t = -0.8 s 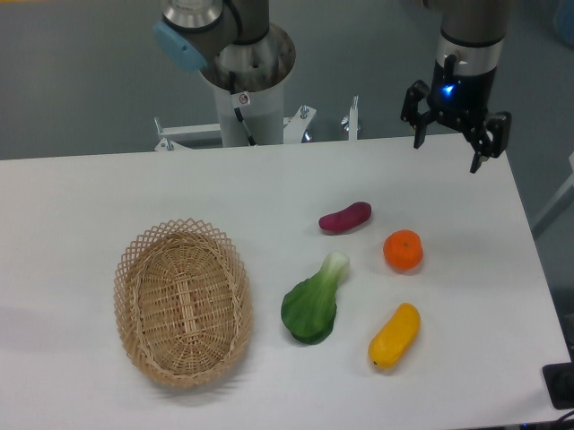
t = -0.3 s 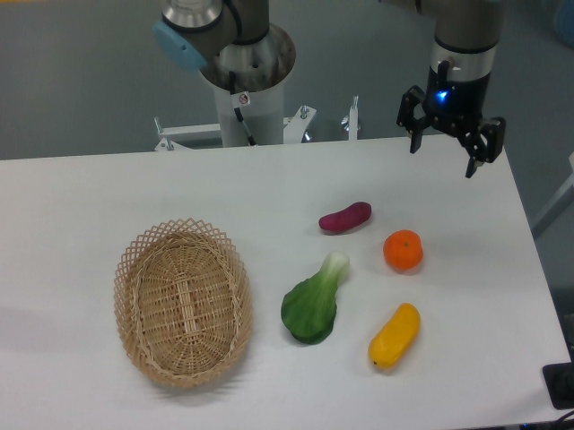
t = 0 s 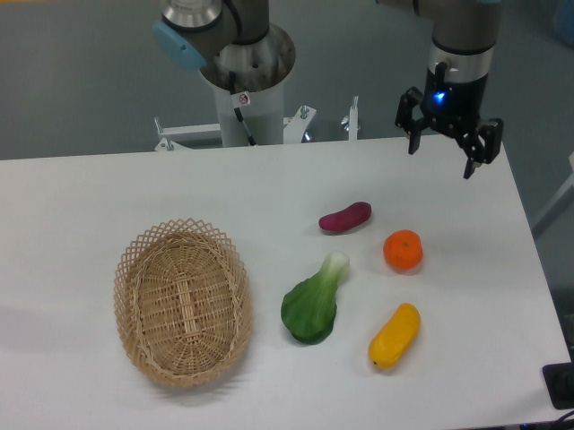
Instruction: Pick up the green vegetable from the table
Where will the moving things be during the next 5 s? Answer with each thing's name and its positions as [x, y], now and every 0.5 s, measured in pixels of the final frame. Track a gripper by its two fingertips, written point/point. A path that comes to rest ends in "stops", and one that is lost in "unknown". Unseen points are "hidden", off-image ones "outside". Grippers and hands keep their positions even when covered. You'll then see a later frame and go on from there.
green bok choy: [314, 301] [314, 301] [314, 301] [314, 301] [314, 301] [314, 301] [314, 301] [317, 304] [337, 301] [361, 297] [378, 265]
gripper: [465, 174]/[415, 152] [452, 180]/[404, 157] [428, 192]/[380, 172] [388, 237]/[344, 216] [363, 259]/[323, 236] [358, 271]/[320, 247] [349, 272]/[323, 255] [344, 269]/[333, 262] [363, 272]/[351, 265] [391, 259]/[377, 253] [413, 220]/[399, 214]

